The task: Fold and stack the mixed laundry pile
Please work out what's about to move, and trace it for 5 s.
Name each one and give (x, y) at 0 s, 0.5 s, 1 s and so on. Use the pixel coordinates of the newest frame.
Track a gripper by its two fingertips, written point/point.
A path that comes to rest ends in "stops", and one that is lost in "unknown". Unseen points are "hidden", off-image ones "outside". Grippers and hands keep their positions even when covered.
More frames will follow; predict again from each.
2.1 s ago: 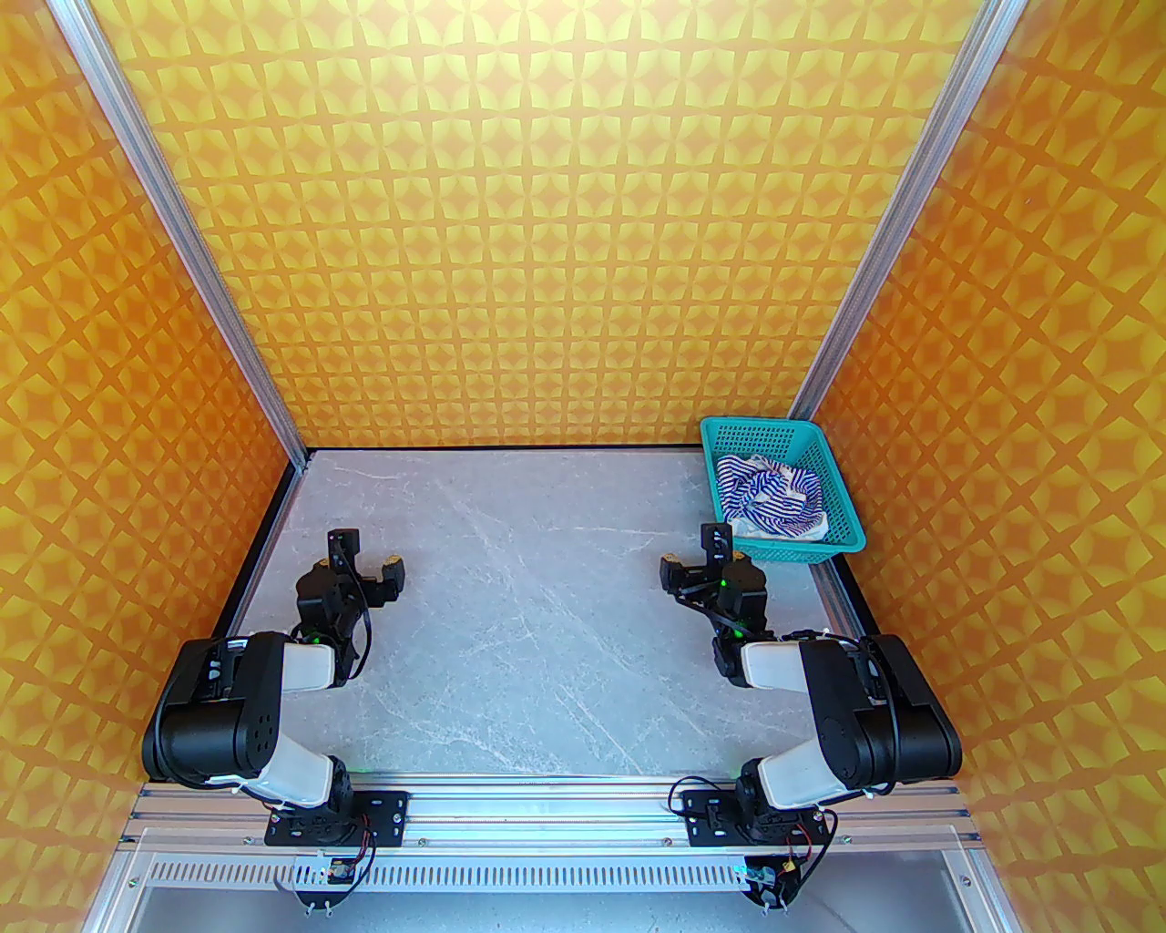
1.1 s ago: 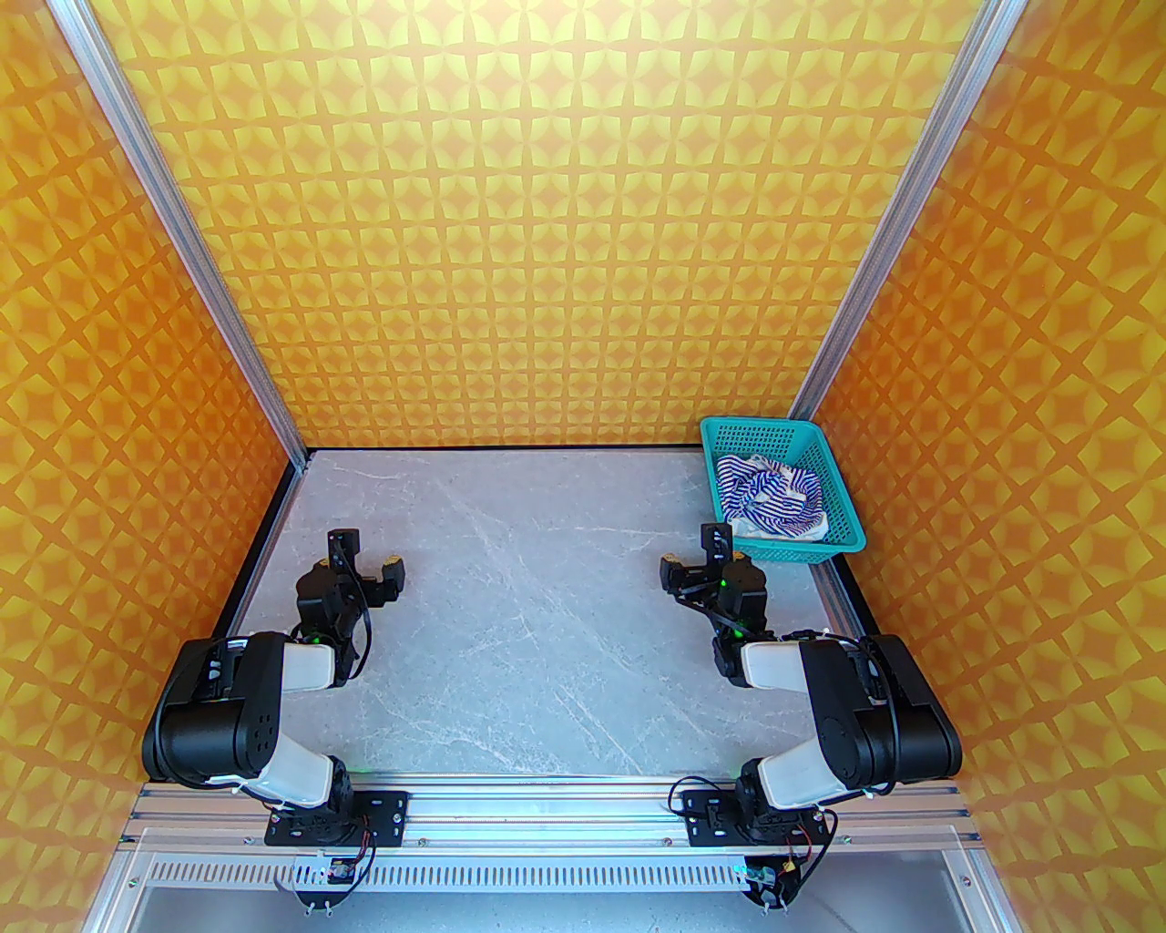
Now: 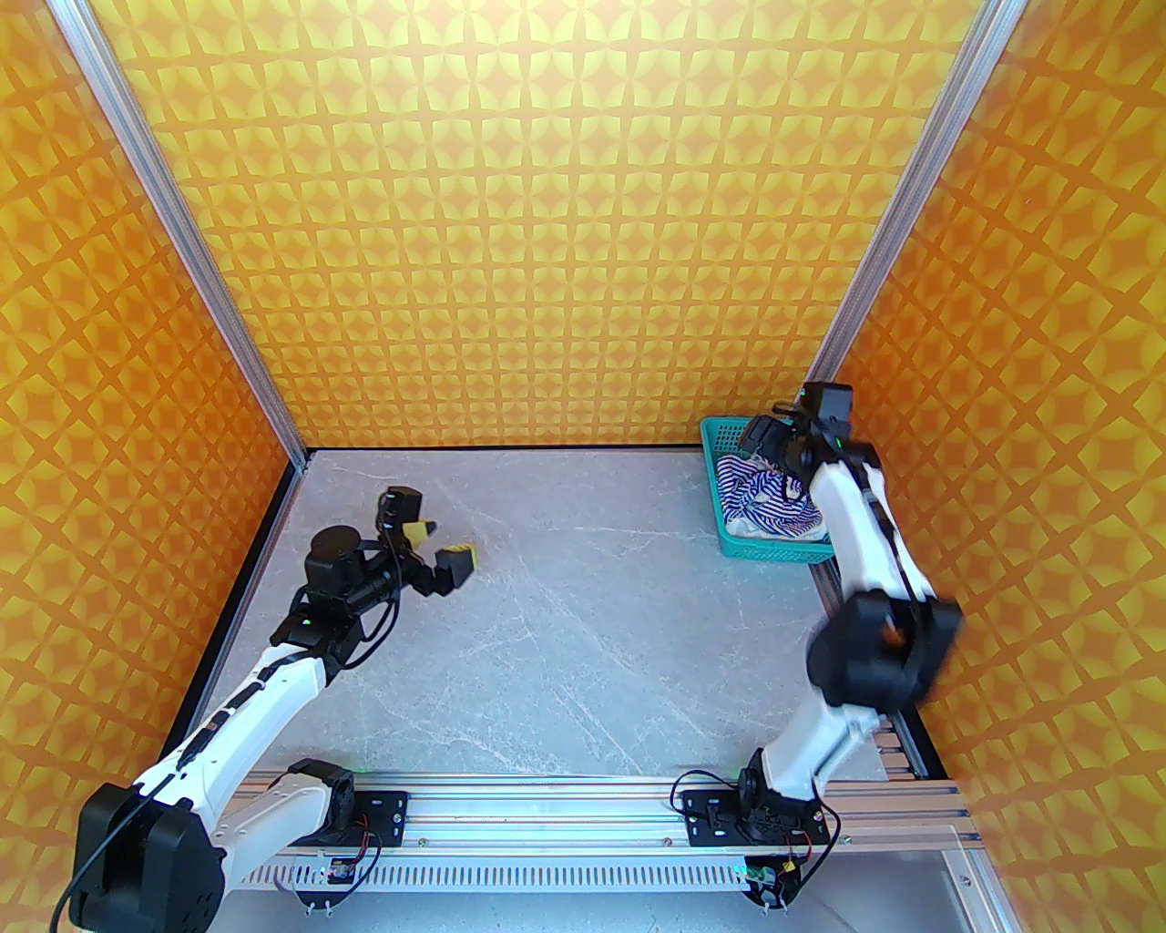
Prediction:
blue and white striped tank top: (771, 496) (771, 496) (681, 540) (591, 584) (537, 610) (536, 609) (536, 609) (536, 609) (535, 588) (531, 487) (584, 577)
left gripper: (430, 523)/(475, 549) (444, 534)/(485, 561) (446, 545)/(484, 570) (447, 556)/(483, 580) (470, 565)/(493, 592) (525, 570)/(520, 610) (560, 575)/(536, 622) (516, 582)/(509, 606) (467, 571)/(474, 579) (395, 493)/(401, 503) (371, 458)/(376, 468)
right gripper: (743, 448)/(785, 463) (754, 487)/(783, 503) (679, 501)/(699, 513) (603, 515)/(615, 523) (565, 529)/(578, 536) (583, 545)/(611, 554) (596, 554)/(633, 564) (586, 537)/(607, 543) (596, 510)/(605, 515) (688, 446)/(694, 456) (730, 425)/(737, 423)

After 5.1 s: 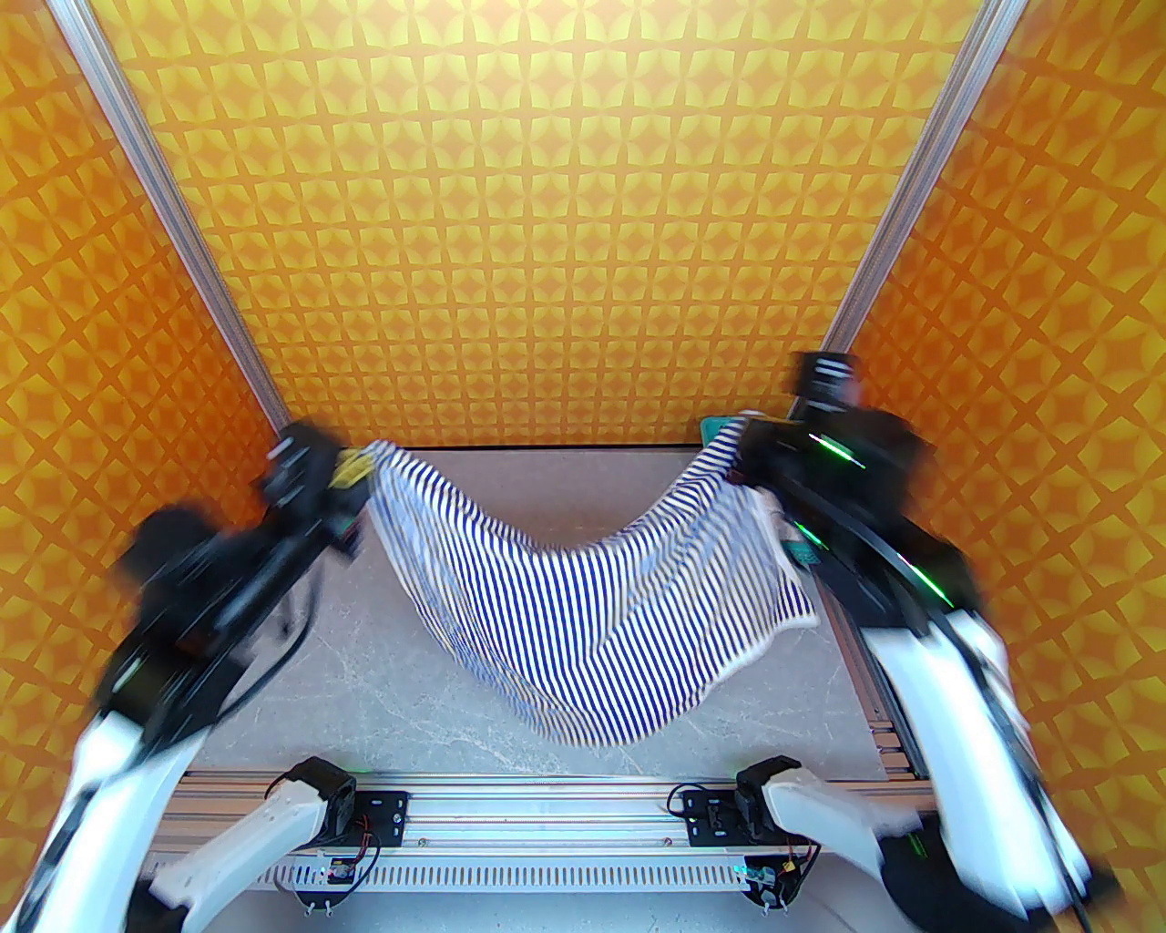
blue and white striped tank top: (598, 605) (512, 535) (505, 563) (505, 563) (505, 563) (513, 558) (537, 555) (575, 562) (549, 494) (560, 524) (546, 501)
left gripper: (368, 454)/(373, 463) (393, 465)/(405, 469) (402, 569)/(438, 579) (458, 631)/(487, 661) (470, 651)/(488, 672) (477, 634)/(487, 645) (481, 581)/(488, 589) (462, 473)/(467, 481) (426, 447)/(430, 456) (405, 453)/(409, 463) (413, 397)/(418, 406)
right gripper: (736, 423)/(743, 417) (658, 466)/(668, 472) (632, 548)/(670, 560) (606, 565)/(637, 580) (601, 567)/(617, 577) (617, 542)/(625, 548) (646, 497)/(652, 505) (677, 449)/(683, 456) (670, 428)/(675, 427) (696, 441)/(700, 431) (671, 406)/(677, 398)

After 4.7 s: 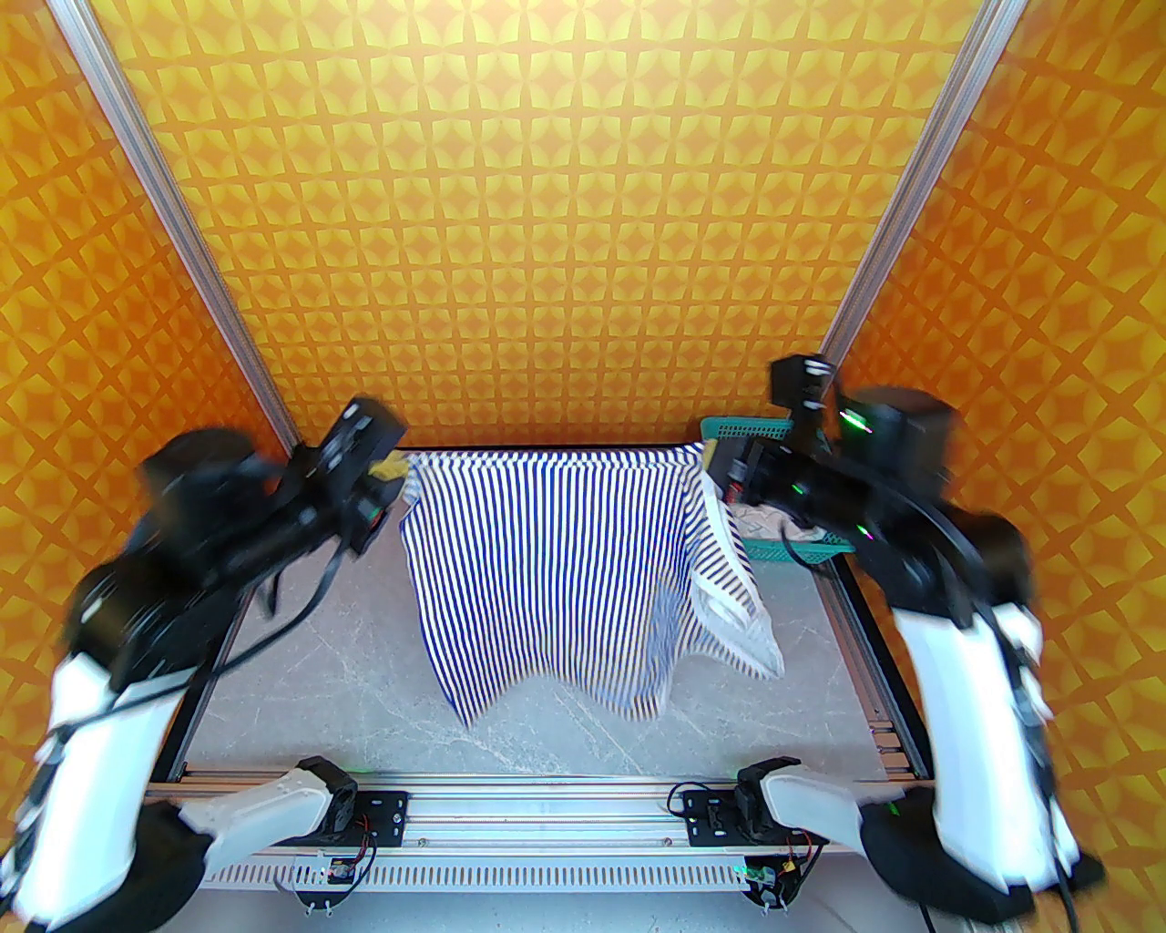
blue and white striped tank top: (570, 569) (530, 456) (537, 474) (560, 531) (566, 554) (563, 554) (552, 550) (554, 559) (554, 559) (523, 565) (525, 565)
teal plastic basket: (780, 490) (780, 490) (780, 490) (780, 490) (776, 487) (769, 481) (756, 483) (756, 483) (754, 485) (738, 490) (736, 487)
white garment: (771, 501) (771, 501) (771, 501) (771, 501) (766, 497) (758, 490) (745, 499) (745, 499) (743, 499) (729, 505) (727, 503)
left gripper: (404, 457)/(408, 468) (419, 357)/(425, 364) (425, 516)/(430, 525) (444, 564)/(469, 570) (450, 587)/(474, 591) (446, 592)/(455, 594) (432, 592)/(441, 594) (383, 578)/(415, 579) (465, 590)/(475, 594) (410, 594)/(421, 596) (403, 592)/(421, 594)
right gripper: (705, 454)/(711, 443) (649, 374)/(654, 368) (649, 488)/(654, 481) (663, 555)/(689, 566) (672, 578)/(698, 593) (678, 572)/(689, 581) (661, 569)/(670, 576) (625, 569)/(658, 578) (670, 581)/(698, 596) (654, 601)/(676, 614) (669, 609)/(680, 618)

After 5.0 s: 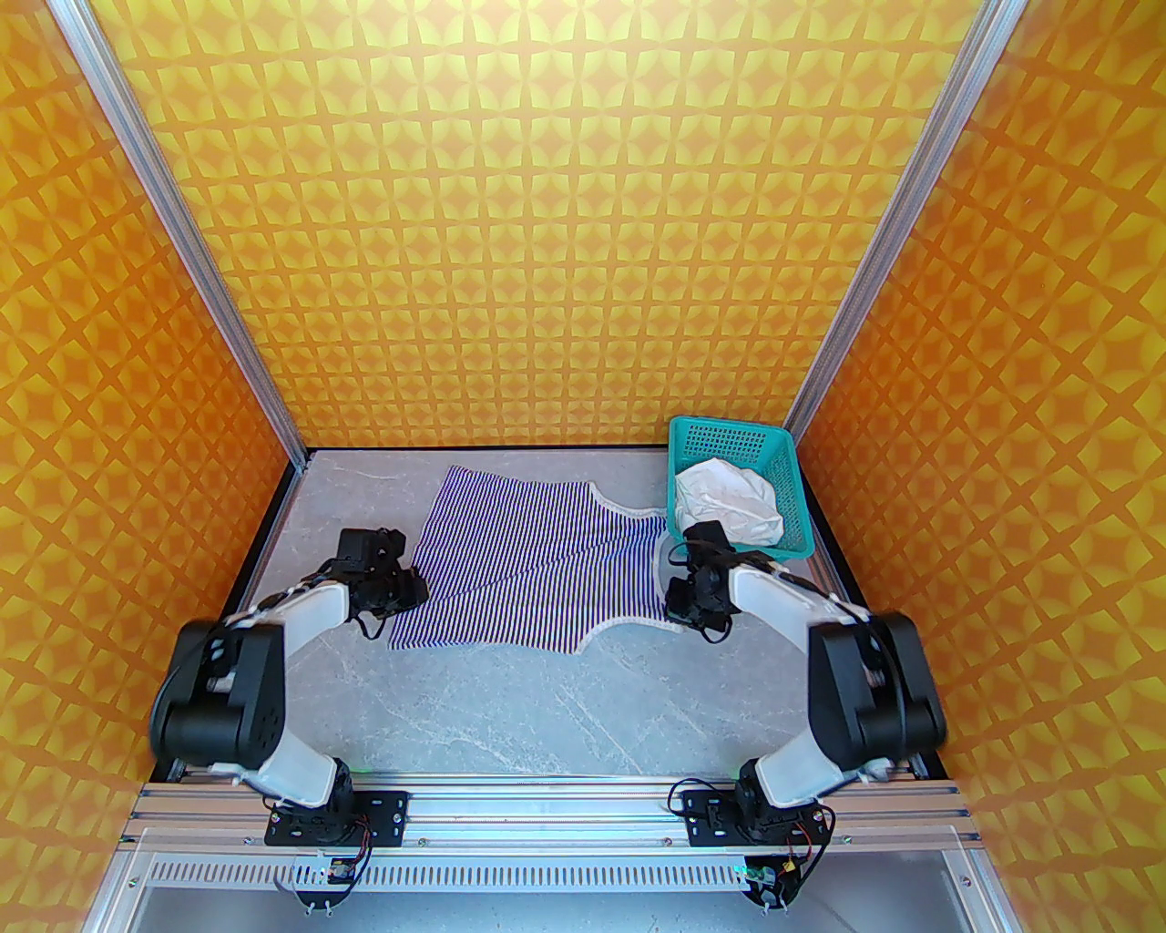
blue and white striped tank top: (525, 565) (526, 566) (518, 570) (508, 579) (505, 583) (507, 584) stops
teal plastic basket: (736, 487) (737, 489) (740, 492) (759, 494) (771, 494) stops
white garment: (727, 503) (730, 504) (734, 507) (752, 508) (763, 508) stops
left gripper: (403, 592)/(421, 594) (426, 558)/(451, 562) (431, 560)/(449, 563) (424, 579)/(435, 581) (423, 542)/(445, 544) (417, 526)/(447, 528) (404, 545)/(437, 548) (392, 565)/(426, 569) (368, 667)/(399, 650) (373, 685)/(395, 665) (386, 691)/(401, 680)
right gripper: (669, 609)/(680, 618) (652, 555)/(677, 566) (644, 523)/(669, 534) (653, 520)/(680, 531) (633, 536)/(658, 546) (611, 567)/(633, 578) (603, 603)/(628, 618) (596, 639)/(623, 658) (574, 672)/(599, 700) (574, 669)/(594, 689) (578, 672)/(587, 682)

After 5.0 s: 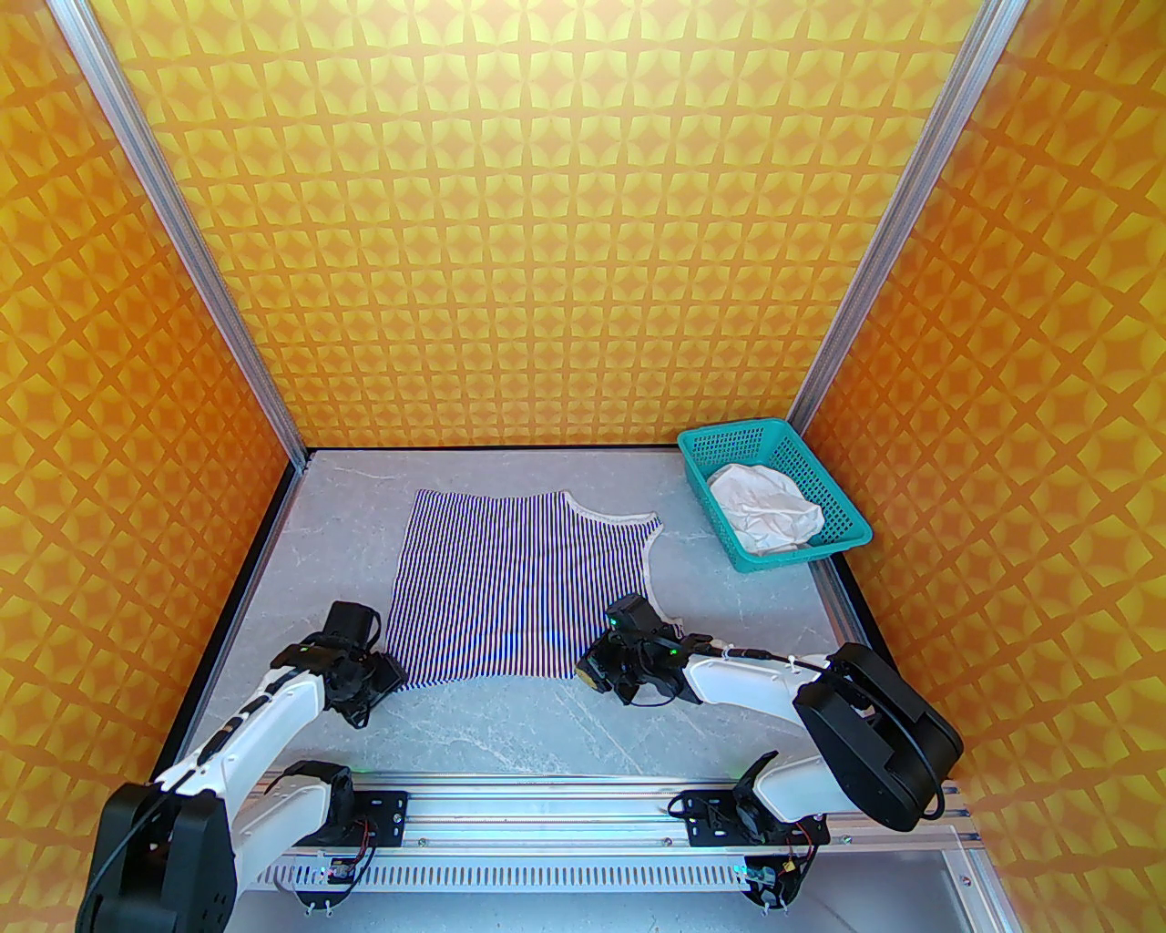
blue and white striped tank top: (514, 587) (515, 585) (517, 578) (519, 571) (521, 567) stops
left gripper: (386, 691)/(401, 680) (391, 675)/(401, 668) (395, 644)/(402, 639) (396, 618)/(404, 614) (398, 602)/(407, 597) (399, 587)/(410, 581) (408, 592)/(430, 581) (415, 600)/(432, 592) stops
right gripper: (578, 672)/(587, 682) (580, 671)/(588, 679) (579, 650)/(586, 657) (580, 621)/(592, 632) (585, 597)/(604, 612) (590, 572)/(616, 592) (654, 636)/(691, 661) (659, 636)/(689, 656) (663, 610)/(680, 623) (664, 592)/(679, 607) (642, 587)/(665, 607)

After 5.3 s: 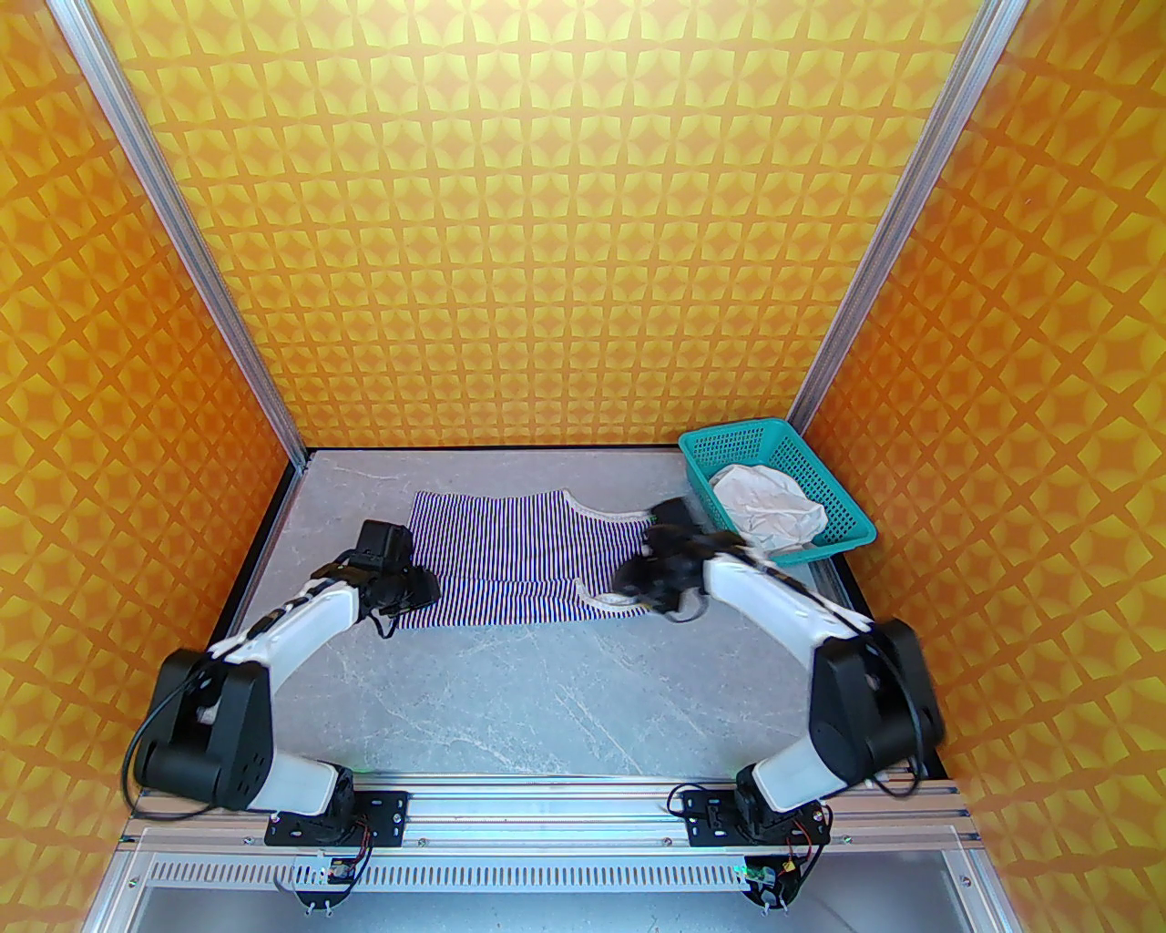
blue and white striped tank top: (523, 561) (523, 560) (522, 559) (520, 564) (521, 601) (525, 626) stops
left gripper: (412, 596)/(434, 589) (416, 600)/(434, 594) (417, 570)/(438, 567) (426, 564)/(443, 564) (428, 609)/(441, 609) (416, 583)/(438, 582) (405, 544)/(432, 543) (405, 543)/(424, 543) (407, 546)/(418, 546) (406, 550)/(413, 550) (404, 554)/(412, 554)
right gripper: (616, 583)/(639, 600) (600, 584)/(621, 596) (589, 566)/(607, 574) (583, 563)/(599, 569) (591, 605)/(606, 610) (580, 582)/(601, 587) (563, 546)/(587, 546) (564, 544)/(579, 543) (568, 546)/(577, 546) stops

